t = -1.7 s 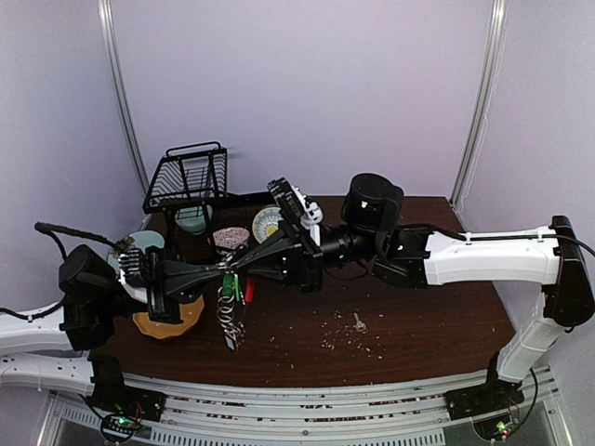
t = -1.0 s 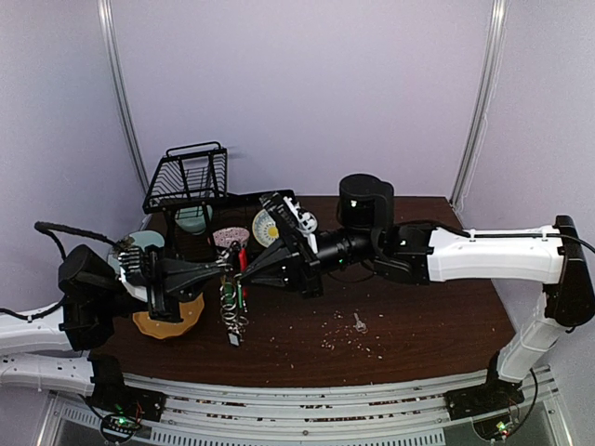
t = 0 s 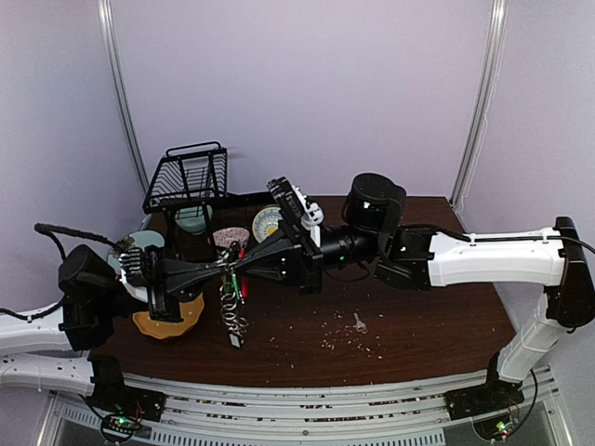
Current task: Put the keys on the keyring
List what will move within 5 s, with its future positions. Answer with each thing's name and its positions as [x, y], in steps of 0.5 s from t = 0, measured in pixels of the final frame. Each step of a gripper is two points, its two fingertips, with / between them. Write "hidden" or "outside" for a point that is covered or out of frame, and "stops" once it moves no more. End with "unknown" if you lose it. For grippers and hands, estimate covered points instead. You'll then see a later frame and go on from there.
large keyring with red handle and keys: [233, 287] [233, 288] [232, 288] [229, 287] [233, 291] [230, 287] [227, 284] [228, 283] [229, 283] [226, 285] [244, 279]
key with green tag: [230, 283] [231, 285] [232, 286] [230, 290] [233, 289] [228, 285] [222, 280] [225, 283] [228, 286] [234, 277] [249, 278]
left gripper: [227, 265]/[227, 269] [226, 264]/[226, 268] [226, 264]/[226, 268] [224, 267]/[224, 270] [223, 264]/[223, 268] [221, 263]/[221, 267] [220, 262]/[220, 266] [219, 262]/[219, 266] [219, 262]/[219, 266] [218, 262]/[218, 266] [234, 253]/[233, 262]
right gripper: [232, 266]/[233, 269] [231, 267]/[232, 271] [229, 269]/[230, 272] [229, 274]/[230, 278] [232, 264]/[233, 276] [228, 262]/[230, 271] [224, 260]/[226, 266] [222, 261]/[224, 266] [220, 262]/[221, 267] [220, 260]/[220, 265] [243, 253]/[244, 258]

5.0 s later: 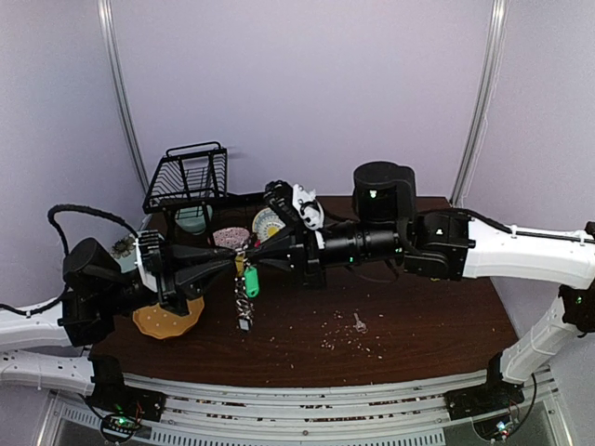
large keyring with red handle and keys: [246, 279] [256, 273] [263, 275] [271, 279] [264, 286] [252, 285] [246, 275] [238, 273] [230, 271] [234, 271] [238, 273]
key with green tag: [250, 278] [257, 268] [263, 265] [270, 265] [260, 274] [247, 274] [243, 265] [230, 264] [217, 264] [224, 264] [229, 264]
left gripper: [236, 252]/[234, 262] [252, 251]/[253, 264] [255, 249]/[256, 259] [253, 247]/[254, 252] [249, 249]/[249, 253] [242, 247]/[242, 251] [236, 241]/[236, 245] [226, 240]/[226, 244] [217, 239]/[217, 243] stops
right gripper: [245, 253]/[246, 257] [254, 246]/[255, 250] [256, 246]/[257, 250] [256, 248]/[257, 253] [257, 255]/[258, 267] [259, 252]/[257, 273] [257, 245]/[251, 267] [237, 253]/[234, 266] [218, 261]/[216, 266] [221, 253]/[220, 257] [223, 244]/[224, 248]

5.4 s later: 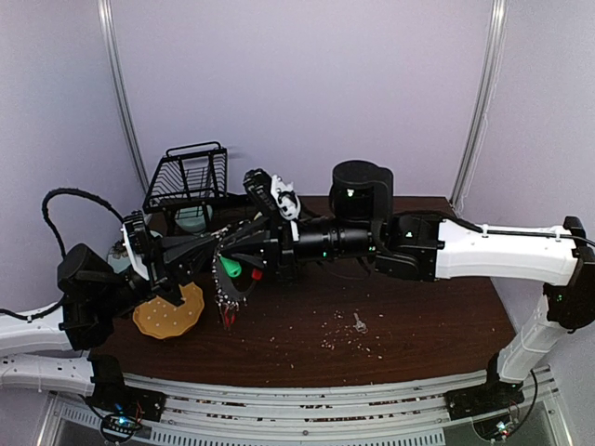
large keyring with red handle and keys: [236, 270] [237, 270] [236, 269] [236, 268] [257, 254] [277, 249] [271, 273] [268, 274] [267, 272] [259, 269] [251, 270]
key with green tag: [229, 263] [228, 263] [226, 262] [225, 262] [253, 251] [277, 245] [273, 267] [270, 269] [267, 269] [259, 263] [252, 259]
left gripper: [218, 237]/[218, 241] [218, 238]/[218, 242] [217, 237]/[217, 241] [216, 235]/[216, 240] [224, 220]/[228, 234] [246, 227]/[249, 242] [260, 255]/[260, 258] [260, 254]/[260, 258] [258, 251]/[258, 255] [247, 246]/[247, 250] [240, 245]/[240, 249]
right gripper: [220, 247]/[221, 252] [226, 236]/[227, 241] [223, 236]/[224, 241] [220, 236]/[221, 240] [246, 228]/[247, 232] [267, 227]/[268, 231] [267, 247]/[268, 251] [264, 249]/[265, 253] [261, 249]/[262, 254] [263, 253]/[257, 273] [253, 252]/[246, 270]

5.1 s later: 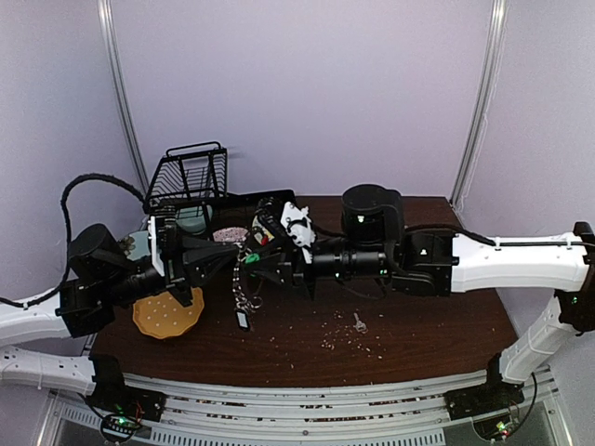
large keyring with red handle and keys: [249, 270] [227, 269] [223, 267] [228, 266] [238, 263] [239, 263] [239, 263] [238, 263] [236, 261] [237, 260] [248, 262]
key with green tag: [251, 258] [233, 256] [232, 257] [236, 259] [238, 261] [238, 261] [237, 260] [240, 258] [240, 258] [239, 258] [250, 258]
left gripper: [239, 245]/[239, 249] [229, 240]/[229, 243] [228, 239]/[228, 243] [227, 238]/[227, 242] [225, 235]/[225, 239] [226, 236]/[226, 239] [227, 236]/[227, 240] [226, 235]/[226, 239] [225, 234]/[225, 238] [224, 233]/[224, 237] [232, 228]/[233, 239]
right gripper: [250, 252]/[244, 268] [234, 252]/[229, 266] [232, 259]/[229, 268] [233, 256]/[231, 262] [232, 244]/[232, 249] [231, 237]/[232, 242] [231, 231]/[232, 236] [229, 236]/[230, 241] [227, 236]/[228, 241] [227, 236]/[228, 241] [239, 236]/[240, 240]

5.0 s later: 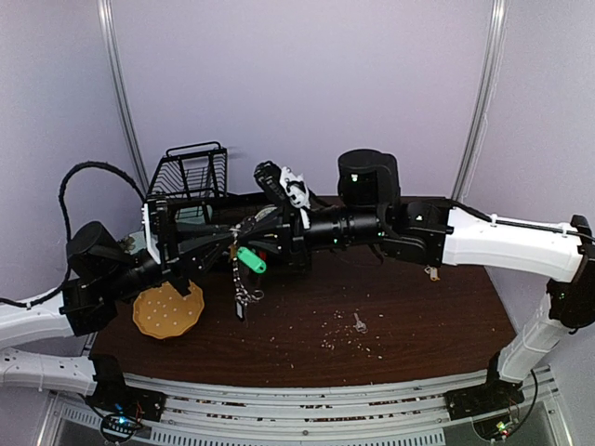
large keyring with red handle and keys: [246, 262] [278, 261] [276, 279] [272, 276] [270, 274] [268, 272] [252, 272] [250, 266] [249, 267] [242, 271] [235, 279]
key with green tag: [249, 258] [271, 262] [267, 280] [271, 276] [270, 275] [269, 274] [257, 265] [252, 259] [250, 258] [246, 264] [239, 279]
left gripper: [232, 229]/[233, 239] [237, 225]/[240, 240] [255, 245]/[254, 256] [257, 255]/[257, 258] [257, 254]/[257, 258] [256, 254]/[256, 257] [247, 249]/[247, 253] [243, 245]/[243, 249] [241, 246]/[241, 250] [238, 249]/[238, 253] [234, 256]/[234, 260]
right gripper: [238, 236]/[239, 241] [264, 234]/[265, 238] [258, 252]/[259, 256] [261, 253]/[262, 256] [261, 251]/[262, 255] [261, 250]/[262, 255] [267, 248]/[264, 265] [256, 249]/[253, 261] [252, 253]/[251, 258] [250, 259]/[248, 264] [242, 275]/[241, 280]

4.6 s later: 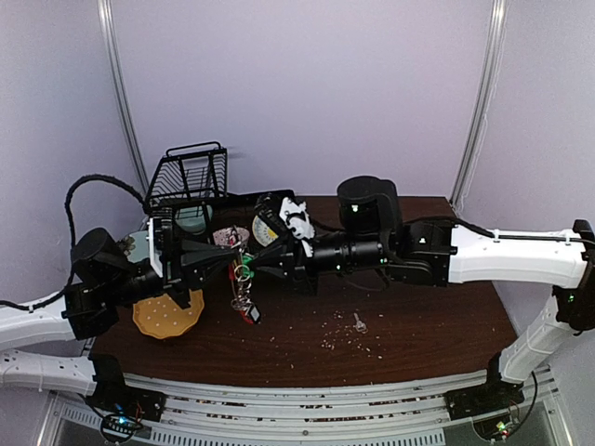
large keyring with red handle and keys: [241, 272] [233, 281] [244, 281] [247, 280] [247, 283] [257, 271] [271, 260] [276, 276] [268, 277] [256, 271] [252, 271]
key with green tag: [245, 265] [237, 283] [247, 279] [245, 279] [246, 279] [258, 268] [271, 260] [276, 277] [267, 276] [258, 270] [256, 267]
left gripper: [237, 250]/[237, 254] [234, 258]/[234, 261] [236, 253]/[236, 257] [235, 252]/[235, 256] [235, 252]/[235, 256] [236, 241]/[237, 250] [240, 232]/[243, 247] [256, 249]/[258, 259] [257, 254]/[257, 258] [249, 249]/[249, 253] [245, 244]/[245, 248]
right gripper: [249, 260]/[247, 265] [240, 279]/[239, 284] [259, 266]/[259, 281] [247, 246]/[247, 258] [236, 248]/[237, 254] [246, 240]/[247, 244] [262, 232]/[263, 236] [265, 251]/[266, 255] [264, 252]/[264, 260] [269, 248]/[263, 267] [262, 244]/[249, 268]

